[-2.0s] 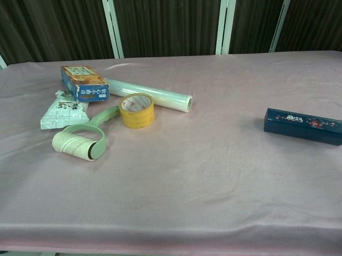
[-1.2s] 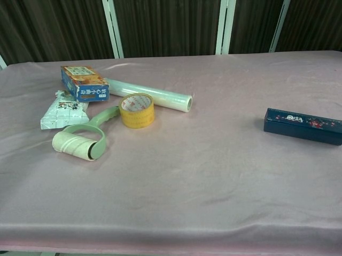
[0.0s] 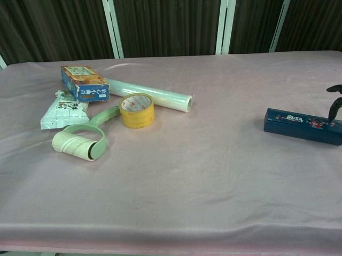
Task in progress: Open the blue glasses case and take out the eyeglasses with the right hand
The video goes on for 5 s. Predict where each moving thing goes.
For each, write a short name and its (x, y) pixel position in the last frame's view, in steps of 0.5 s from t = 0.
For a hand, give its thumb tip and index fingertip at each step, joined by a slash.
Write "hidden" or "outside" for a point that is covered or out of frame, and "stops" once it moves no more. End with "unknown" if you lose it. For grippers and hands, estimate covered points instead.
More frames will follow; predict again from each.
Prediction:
blue glasses case: (304, 126) (303, 126) (304, 124) (304, 120) (303, 122) (303, 123) (303, 123) (293, 124) (250, 126) (226, 148) (248, 174)
wire-frame eyeglasses: hidden hidden hidden hidden hidden hidden hidden hidden hidden (238, 155) (259, 163)
five-fingered robot hand: (341, 131)/(330, 121) (341, 132)/(330, 122) (341, 126)/(335, 117) outside outside (320, 104)/(306, 94) (296, 118)/(284, 111) (276, 129)/(263, 122) (244, 143)/(231, 132) (248, 179)/(229, 164) (308, 196)/(283, 182)

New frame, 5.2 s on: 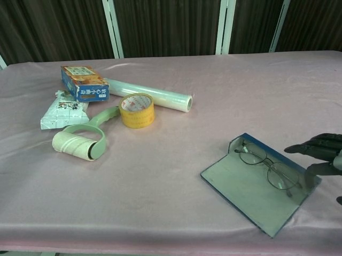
blue glasses case: (261, 183) (287, 175) (291, 169) (291, 169) (291, 169) (290, 169) (288, 166) (278, 145) (277, 135) (277, 132) (287, 123)
wire-frame eyeglasses: (269, 167) (274, 156) (276, 153) (276, 153) (276, 153) (275, 153) (273, 150) (265, 130) (267, 125) (278, 149) (285, 172)
five-fingered robot hand: (337, 199)/(309, 187) (333, 153)/(314, 144) (316, 133)/(299, 124) (293, 135)/(280, 127) (282, 141)/(271, 135) (278, 141)/(271, 138) (276, 139)/(269, 135) (271, 117)/(266, 113) (272, 109)/(267, 102) (273, 106)/(267, 99) (286, 99)/(280, 90)

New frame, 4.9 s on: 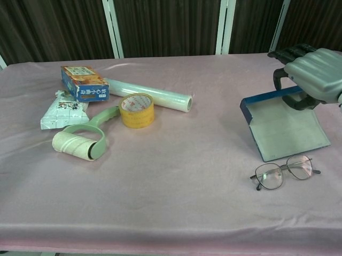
blue glasses case: (284, 123) (297, 124) stops
wire-frame eyeglasses: (285, 172) (285, 172) (285, 172) (285, 172) (285, 172) (285, 172) (286, 173) (273, 164) (219, 149) (169, 155) (162, 166)
five-fingered robot hand: (283, 98)/(278, 91) (298, 106)/(287, 90) (295, 122)/(279, 102) (294, 146)/(280, 134) (291, 160)/(280, 151) (288, 170)/(280, 162) (286, 170)/(285, 167) (272, 161)/(271, 159) (220, 147)/(218, 146) (173, 153)/(168, 147) (175, 159)/(156, 133)

